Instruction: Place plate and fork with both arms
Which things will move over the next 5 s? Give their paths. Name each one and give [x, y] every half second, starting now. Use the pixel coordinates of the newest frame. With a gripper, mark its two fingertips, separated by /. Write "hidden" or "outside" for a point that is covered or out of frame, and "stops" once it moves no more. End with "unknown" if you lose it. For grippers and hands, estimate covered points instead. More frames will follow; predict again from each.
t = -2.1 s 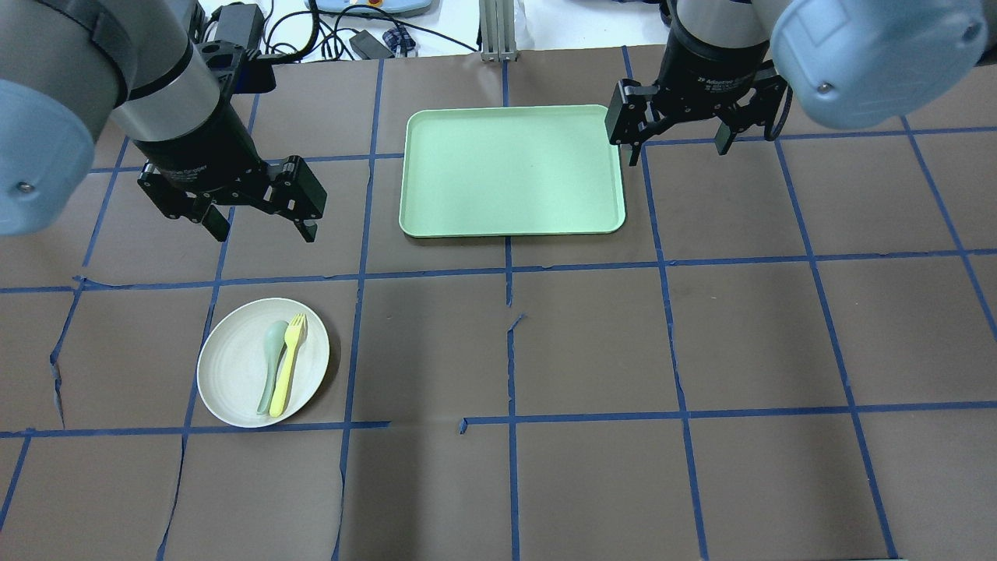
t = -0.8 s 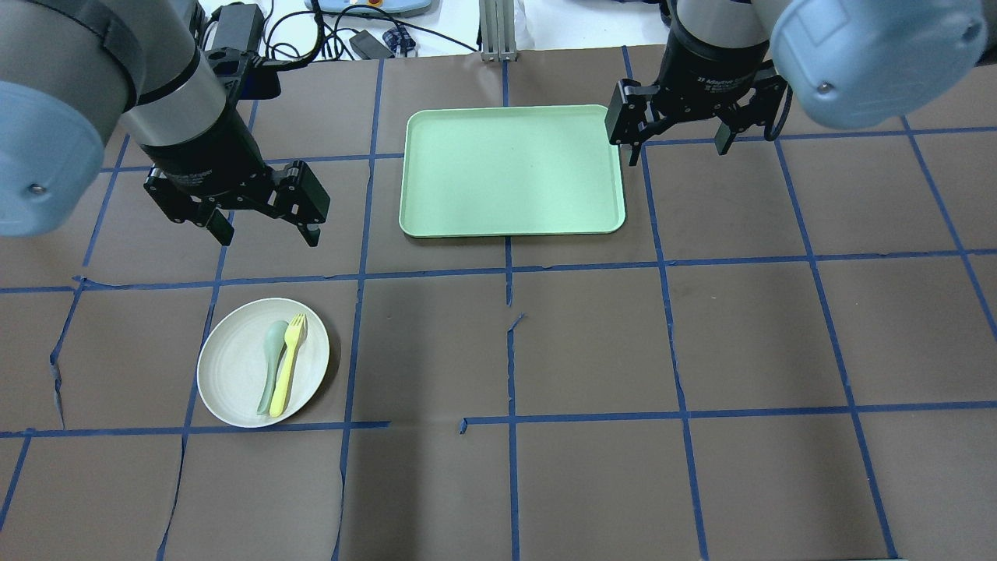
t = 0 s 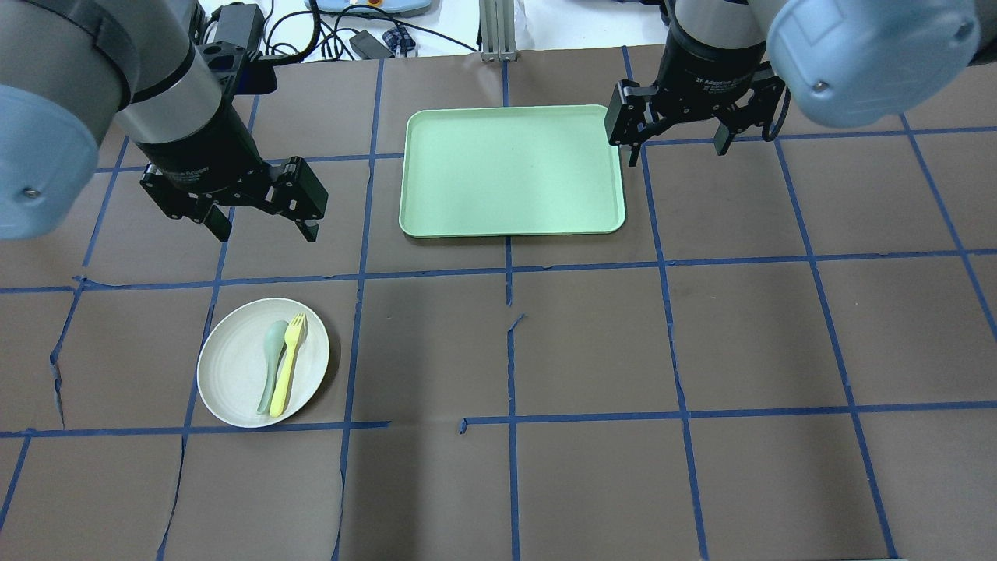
white round plate: [263, 362] [263, 362] [263, 362] [263, 362] [263, 362] [263, 362] [264, 362] [266, 362] [263, 336] [258, 301] [267, 242]
yellow plastic fork: [287, 365] [287, 365] [287, 365] [287, 365] [287, 365] [287, 365] [287, 364] [290, 363] [287, 338] [284, 304] [293, 244]
pale green spoon: [271, 363] [271, 363] [271, 363] [271, 363] [271, 363] [271, 363] [271, 363] [274, 363] [270, 338] [266, 304] [274, 246]
robot's left gripper: [232, 235]/[312, 235] [226, 234]/[305, 232] [180, 250]/[254, 243] [138, 281]/[204, 270] [144, 314]/[199, 309] [180, 349]/[227, 341] [197, 362]/[236, 355] [215, 364]/[227, 362] [209, 346]/[214, 345] [202, 311]/[205, 310] [203, 249]/[206, 248]

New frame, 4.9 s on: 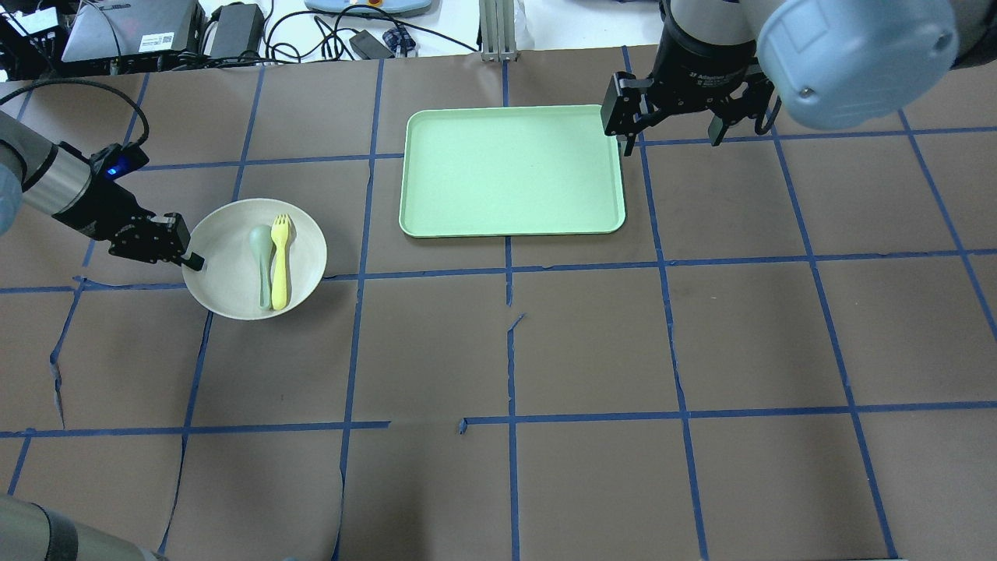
white round plate: [254, 259] [325, 185] [427, 167] [479, 163] [505, 167] [514, 170] stops
yellow plastic fork: [280, 260] [348, 190] [448, 173] [496, 169] [521, 172] [531, 173] stops
pale green spoon: [262, 262] [331, 192] [432, 174] [481, 172] [505, 175] [515, 178] stops
robot's left gripper: [198, 267]/[201, 266] [270, 183]/[273, 183] [372, 165]/[375, 164] [429, 164]/[432, 163] [451, 175]/[454, 174] [457, 174]/[463, 172] [420, 161]/[460, 146] [316, 147]/[373, 139] [210, 157]/[287, 158] [194, 185]/[276, 185] [206, 204]/[287, 203]
robot's right gripper: [629, 147]/[709, 139] [629, 148]/[709, 139] [629, 148]/[709, 140] [629, 148]/[709, 140] [628, 148]/[708, 140] [630, 151]/[709, 142] [631, 151]/[710, 142] [629, 148]/[708, 139] [610, 141]/[680, 134] [584, 142]/[643, 136] [550, 152]/[601, 145]

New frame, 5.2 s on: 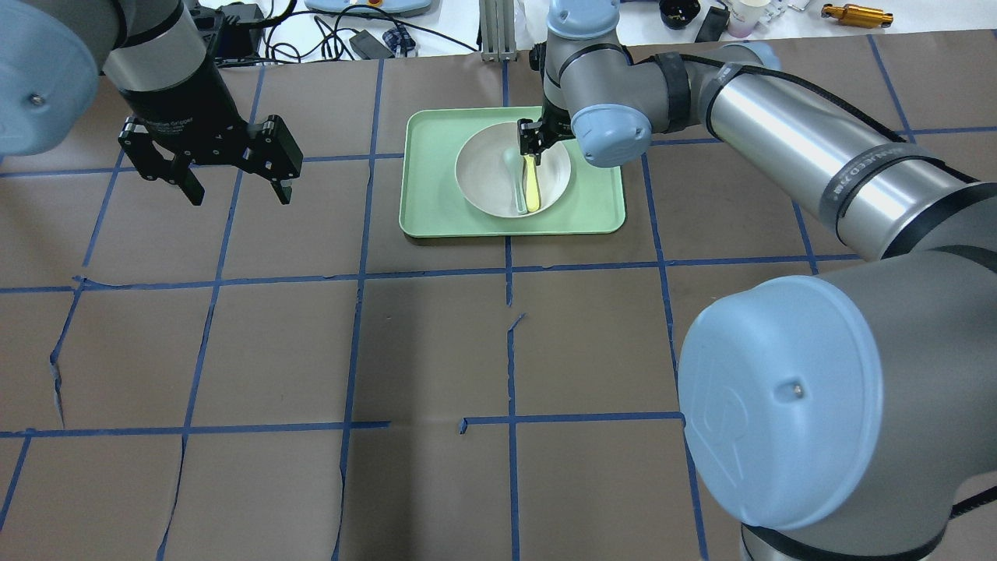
yellow plastic fork: [531, 173] [531, 173] [531, 173] [531, 173] [531, 173] [531, 173] [532, 173] [532, 173] [534, 173] [541, 163] [567, 152]
robot's left gripper: [205, 201]/[285, 199] [208, 198]/[288, 196] [210, 201]/[289, 199] [213, 203]/[291, 202] [218, 203]/[295, 202] [218, 202]/[295, 201] [219, 202]/[295, 202] [219, 205]/[296, 205] [222, 212]/[298, 211] [225, 214]/[300, 214] [227, 219]/[302, 219]
robot's right gripper: [540, 157]/[587, 150] [530, 166]/[563, 161] [527, 175]/[556, 171] [528, 177]/[556, 174] [529, 178]/[556, 175] [529, 179]/[556, 177] [526, 180]/[553, 178] [526, 184]/[550, 182] [530, 185]/[546, 184] [533, 180]/[544, 180] [565, 152]/[576, 153]

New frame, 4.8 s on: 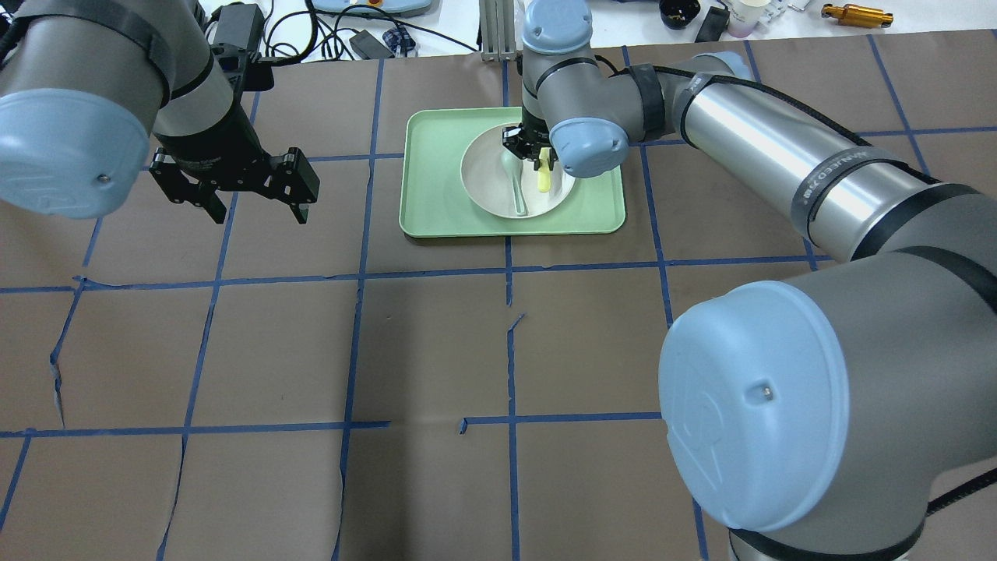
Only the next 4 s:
yellow plastic fork: [545, 154] [591, 150] [593, 167] [592, 173] stops
robot's right gripper: [540, 164]/[552, 164] [589, 157]/[600, 158] [587, 181]/[598, 182] [585, 183]/[596, 184] [580, 175]/[618, 178] [599, 147]/[653, 149] [618, 120]/[690, 121] [629, 152]/[708, 149] [640, 148]/[722, 144]

